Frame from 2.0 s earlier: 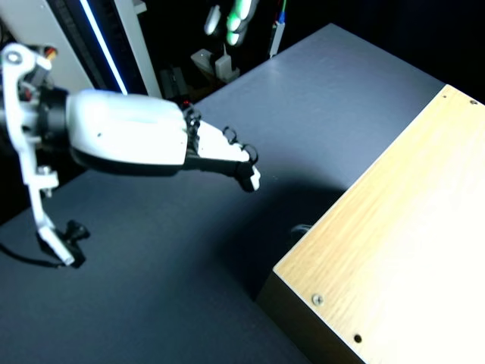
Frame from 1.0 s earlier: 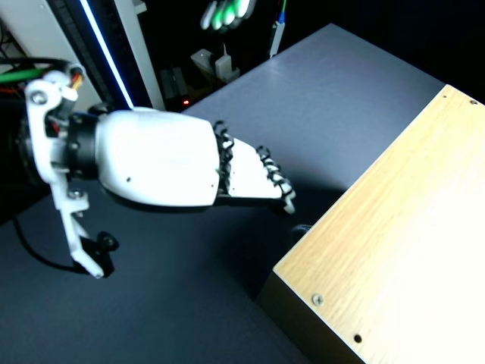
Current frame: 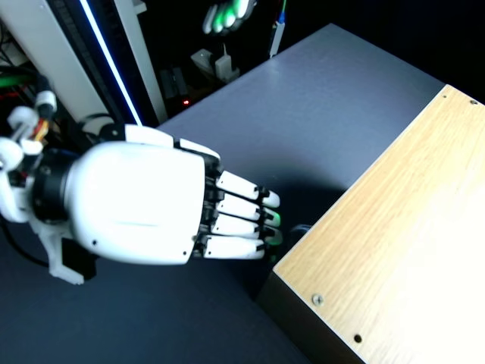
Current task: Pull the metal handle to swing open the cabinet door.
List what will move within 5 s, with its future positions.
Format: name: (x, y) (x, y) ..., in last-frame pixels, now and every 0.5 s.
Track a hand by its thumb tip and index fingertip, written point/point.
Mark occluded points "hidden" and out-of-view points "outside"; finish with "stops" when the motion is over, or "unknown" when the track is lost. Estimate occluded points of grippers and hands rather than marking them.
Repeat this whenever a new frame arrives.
left robot hand: (221, 163)/(278, 202) (202, 193)/(252, 239) (197, 185)/(246, 227) (194, 187)/(236, 237) (203, 197)/(233, 249) (215, 193)/(238, 244) (236, 192)/(258, 243) (261, 200)/(283, 254) (266, 200)/(289, 254) (265, 198)/(290, 253) (261, 197)/(288, 252)

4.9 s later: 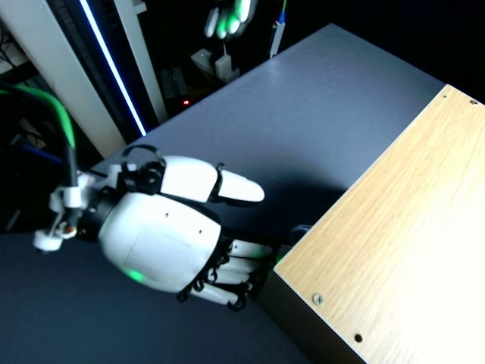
reddish-brown cabinet door with metal handle: (338, 215) (338, 215) (338, 215) (338, 215) (338, 215) (338, 215) (338, 215) (333, 211) (326, 203) (320, 195) (314, 185)
left robot hand: (263, 195)/(289, 250) (255, 205)/(283, 259) (235, 213)/(260, 263) (243, 196)/(267, 245) (254, 189)/(279, 237) (268, 190)/(294, 237) (268, 214)/(293, 257) (266, 194)/(289, 241) (258, 181)/(278, 231) (245, 165)/(265, 215) (228, 145)/(250, 195)

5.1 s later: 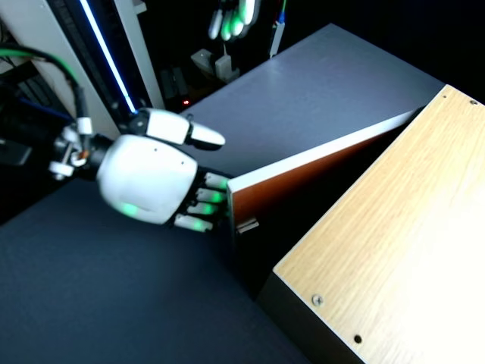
reddish-brown cabinet door with metal handle: (313, 184) (313, 184) (313, 184) (313, 184) (313, 184) (313, 184) (313, 184) (313, 184) (313, 183) (311, 179) (308, 166)
left robot hand: (224, 141)/(247, 191) (207, 144)/(231, 193) (178, 160)/(208, 215) (151, 196)/(183, 259) (135, 230)/(169, 298) (164, 251)/(198, 318) (182, 255)/(214, 317) (201, 235)/(229, 292) (220, 215)/(244, 264) (235, 195)/(254, 242) (229, 168)/(252, 218)

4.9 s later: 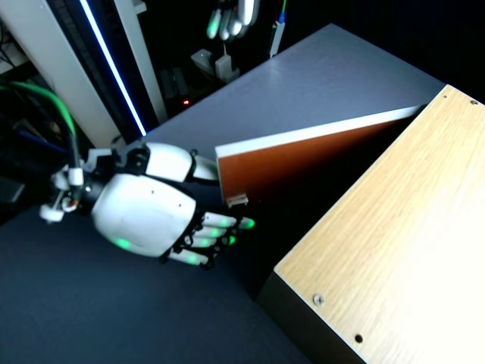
reddish-brown cabinet door with metal handle: (308, 169) (308, 155) (308, 141) (317, 125) (323, 118) (327, 116) (330, 113) (332, 111) stops
left robot hand: (230, 174)/(253, 224) (224, 145)/(250, 193) (217, 117)/(246, 162) (231, 89)/(256, 129) (234, 80)/(257, 117) (238, 71)/(262, 108) (240, 57)/(269, 94) (243, 51)/(274, 87) (245, 62)/(274, 99) (242, 96)/(270, 134) (233, 112)/(261, 150)

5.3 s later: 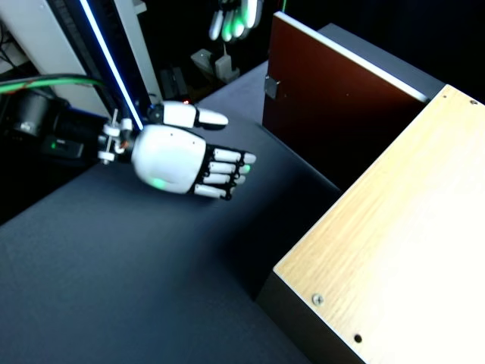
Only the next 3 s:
left robot hand: (227, 121)/(255, 159) (212, 152)/(241, 192) (196, 184)/(227, 224) (198, 186)/(226, 227) (197, 189)/(222, 231) (190, 187)/(215, 229) (186, 171)/(216, 212)

